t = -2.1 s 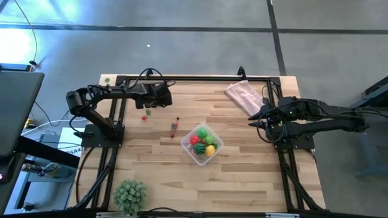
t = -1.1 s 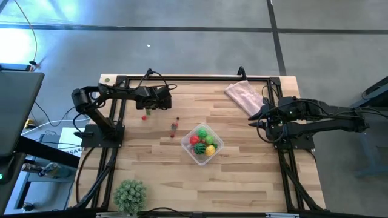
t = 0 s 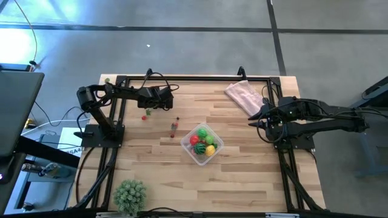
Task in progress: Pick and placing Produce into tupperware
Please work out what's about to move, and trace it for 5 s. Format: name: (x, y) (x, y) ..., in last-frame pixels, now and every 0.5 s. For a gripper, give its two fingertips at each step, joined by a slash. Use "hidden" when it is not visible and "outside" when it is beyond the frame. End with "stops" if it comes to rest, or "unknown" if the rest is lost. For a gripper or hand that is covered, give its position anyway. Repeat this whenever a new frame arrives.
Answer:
robot's left gripper: (155, 103)/(160, 103) (155, 103)/(160, 103) (156, 103)/(159, 103) (156, 103)/(160, 103) (165, 101)/(169, 101) (191, 87)/(194, 88) (210, 109)/(211, 112) (210, 129)/(211, 133) (203, 131)/(204, 134) stops

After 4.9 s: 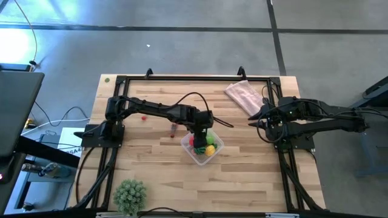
robot's left gripper: (203, 130)/(204, 136) (205, 123)/(206, 131) (181, 104)/(187, 110) (170, 103)/(175, 109) (170, 120)/(177, 124) (172, 118)/(179, 122) (172, 119)/(179, 123) (171, 123)/(178, 127) (176, 123)/(182, 127) stops

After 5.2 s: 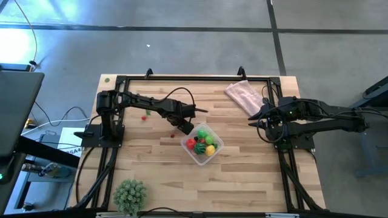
robot's left gripper: (178, 123)/(182, 126) (179, 123)/(183, 125) (179, 121)/(182, 124) (179, 117)/(183, 120) (183, 116)/(186, 120) (183, 119)/(187, 122) (185, 122)/(188, 125) (187, 122)/(191, 125) (189, 120)/(193, 123) stops

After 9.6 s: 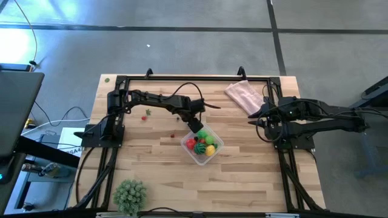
robot's left gripper: (191, 119)/(194, 123) (189, 117)/(194, 124) (189, 119)/(193, 125) (189, 120)/(193, 124) (190, 120)/(193, 124) (191, 117)/(194, 121) (192, 108)/(195, 112) (196, 112)/(198, 117) (206, 128)/(207, 134) (205, 133)/(207, 138) (205, 134)/(206, 139)

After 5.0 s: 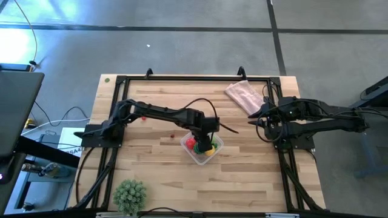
robot's left gripper: (205, 134)/(206, 139) (204, 132)/(206, 138) (204, 132)/(205, 138) (204, 132)/(206, 138) (203, 130)/(206, 137) (197, 119)/(201, 124) (189, 108)/(193, 113) (176, 107)/(182, 112) (169, 119)/(175, 123) (166, 129)/(171, 133) (168, 136)/(171, 141)

